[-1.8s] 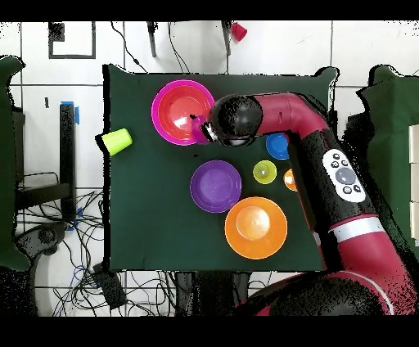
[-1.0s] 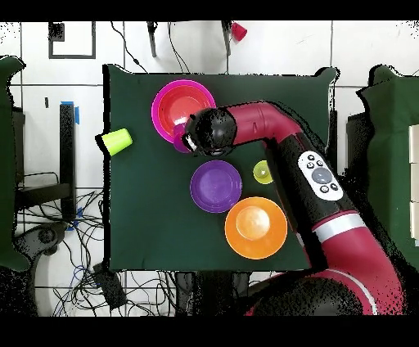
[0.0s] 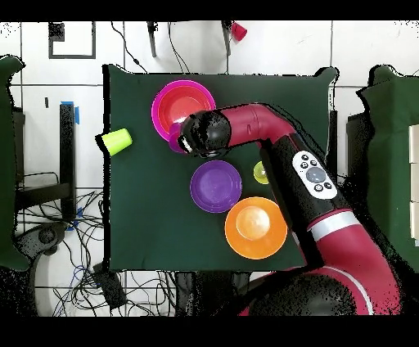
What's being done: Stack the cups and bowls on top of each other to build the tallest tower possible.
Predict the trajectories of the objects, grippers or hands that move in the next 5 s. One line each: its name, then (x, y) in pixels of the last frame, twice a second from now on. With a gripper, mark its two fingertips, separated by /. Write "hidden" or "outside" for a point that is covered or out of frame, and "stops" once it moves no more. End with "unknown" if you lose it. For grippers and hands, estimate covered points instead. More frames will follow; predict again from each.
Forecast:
magenta cup: (180, 138) (179, 138) (182, 138) (188, 138) (190, 138) (188, 137) (187, 135) (189, 133) (191, 135) (192, 137) (192, 140)
pink bowl: (183, 113) (184, 114) (185, 115) (184, 115) (184, 116) (185, 116) (185, 117) (186, 118) (186, 121) (188, 124) (188, 126)
red bowl: (185, 113) (186, 114) (185, 115) (185, 115) (185, 116) (186, 116) (186, 117) (186, 118) (187, 120) (188, 123) (188, 125)
gripper: (193, 138)/(193, 138) (192, 140)/(192, 140) (196, 139)/(196, 139) (203, 139)/(203, 139) (203, 141)/(203, 141) (201, 138)/(201, 138) (199, 136)/(199, 136) (203, 137)/(203, 137) (204, 139)/(204, 139) (204, 145)/(204, 145) (204, 146)/(204, 146)

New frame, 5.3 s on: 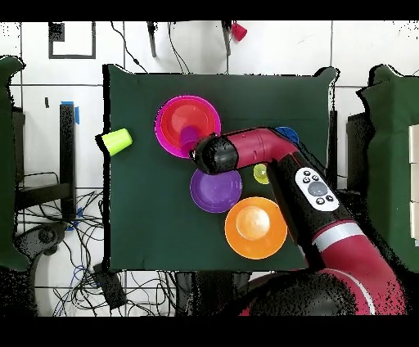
magenta cup: (191, 140) (180, 139) (176, 140) (175, 141) (175, 141) (176, 138) (177, 135) (180, 133) (185, 125) (191, 118) (194, 116)
gripper: (200, 144)/(200, 144) (191, 139)/(191, 139) (191, 140)/(191, 140) (190, 142)/(190, 142) (190, 143)/(190, 143) (190, 136)/(190, 136) (190, 137)/(190, 137) (195, 133)/(195, 133) (200, 122)/(200, 122) (204, 118)/(204, 118) (207, 116)/(207, 116)

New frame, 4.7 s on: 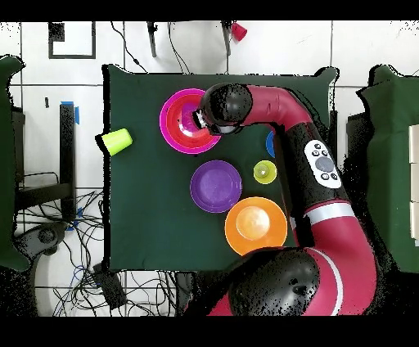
magenta cup: (192, 117) (194, 116) (196, 119) (196, 119) (195, 119) (197, 118) (197, 118) (196, 120) (194, 130) (190, 135) (188, 134)
gripper: (206, 117)/(206, 117) (207, 116)/(207, 116) (209, 120)/(209, 120) (209, 120)/(209, 120) (209, 119)/(209, 119) (210, 117)/(210, 117) (212, 119)/(212, 119) (211, 119)/(211, 119) (208, 129)/(208, 129) (195, 138)/(195, 138) (194, 136)/(194, 136)

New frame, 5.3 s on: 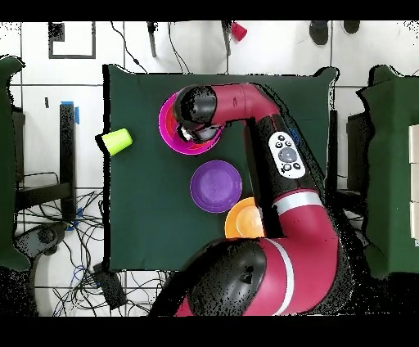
gripper: (195, 134)/(195, 134) (196, 132)/(196, 132) (199, 132)/(199, 132) (200, 133)/(200, 133) (202, 128)/(202, 128) (203, 126)/(203, 126) (198, 129)/(209, 123) (198, 129)/(210, 123) (199, 128)/(210, 122) (197, 123)/(209, 117) (197, 120)/(209, 114)

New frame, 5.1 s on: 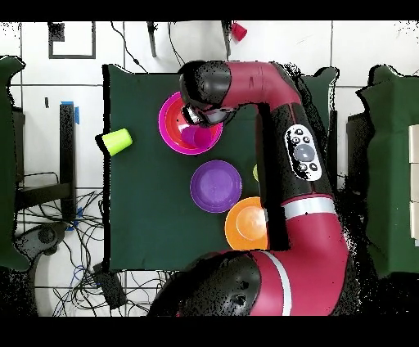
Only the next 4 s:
gripper: (197, 120)/(209, 114) (194, 118)/(207, 112) (193, 121)/(206, 114) (197, 135)/(209, 129) (212, 145)/(224, 139) (212, 142)/(224, 135) (201, 139)/(213, 132) (178, 138)/(190, 130) (176, 137)/(188, 129)

